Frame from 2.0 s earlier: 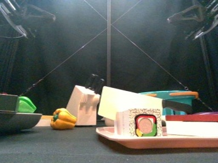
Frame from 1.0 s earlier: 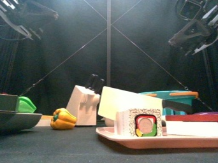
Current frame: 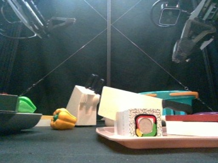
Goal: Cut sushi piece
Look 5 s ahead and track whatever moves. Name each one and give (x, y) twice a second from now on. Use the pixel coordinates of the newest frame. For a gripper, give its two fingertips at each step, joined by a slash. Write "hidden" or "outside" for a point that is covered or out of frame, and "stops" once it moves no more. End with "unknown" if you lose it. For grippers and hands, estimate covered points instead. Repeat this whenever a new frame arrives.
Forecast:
left gripper: (61, 0)/(75, 21) (73, 10)/(82, 37) (81, 34)/(89, 62) (90, 41)/(96, 68) (99, 49)/(103, 74) (108, 56)/(109, 81) (104, 59)/(108, 82) (108, 45)/(116, 70) (113, 38)/(118, 64) (115, 37)/(118, 62) (124, 11)/(128, 31)
right gripper: (174, 61)/(178, 62) (180, 62)/(183, 63) (180, 74)/(184, 74) (178, 81)/(184, 78) (176, 87)/(185, 82) (174, 94)/(186, 86) (174, 94)/(187, 87) (176, 94)/(187, 88) (177, 95)/(188, 88) (177, 95)/(188, 88) (178, 96)/(188, 89)

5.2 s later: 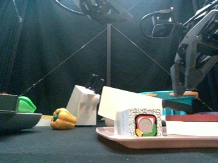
toy cleaver with black handle: (138, 105) (138, 105) (138, 105) (138, 105) (138, 105) (138, 105) (138, 105) (138, 105) (137, 106) (137, 107) (136, 111)
left gripper: (128, 0)/(132, 17) (125, 13)/(128, 38) (111, 52)/(112, 69) (104, 87)/(102, 94) (106, 91)/(102, 97) (107, 94)/(103, 100) (107, 98)/(103, 102) (107, 103)/(104, 105) (107, 106)/(105, 107) (107, 108)/(105, 109) (107, 113)/(104, 114)
right gripper: (178, 97)/(189, 89) (178, 97)/(189, 90) (178, 97)/(189, 90) (177, 99)/(189, 93) (176, 100)/(188, 94) (176, 101)/(187, 95) (175, 103)/(185, 99) (174, 107)/(181, 106) (173, 109)/(179, 110) (173, 110)/(178, 111) (173, 111)/(177, 112)

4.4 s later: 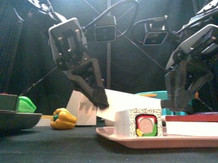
toy cleaver with black handle: (137, 107) (136, 110) (136, 114) (136, 111) (136, 103) (137, 95) (136, 91) (136, 90) (134, 89) (133, 88) (133, 94)
toy sushi roll: (139, 123) (139, 123) (139, 123) (139, 122) (137, 122) (136, 122) stops
left gripper: (107, 107)/(105, 108) (107, 112)/(104, 113) (106, 117)/(104, 117) (106, 114)/(104, 115) (107, 107)/(105, 108) (108, 99)/(105, 100) (107, 97)/(104, 98) (104, 100)/(101, 101) (102, 99)/(99, 100) (100, 98)/(97, 99) (101, 104)/(98, 106)
right gripper: (173, 109)/(178, 110) (173, 111)/(178, 112) (172, 112)/(177, 113) (172, 107)/(176, 108) (171, 98)/(176, 98) (170, 89)/(175, 88) (170, 82)/(175, 81) (169, 78)/(175, 77) (169, 76)/(174, 75) (168, 76)/(173, 75) (169, 80)/(174, 79)

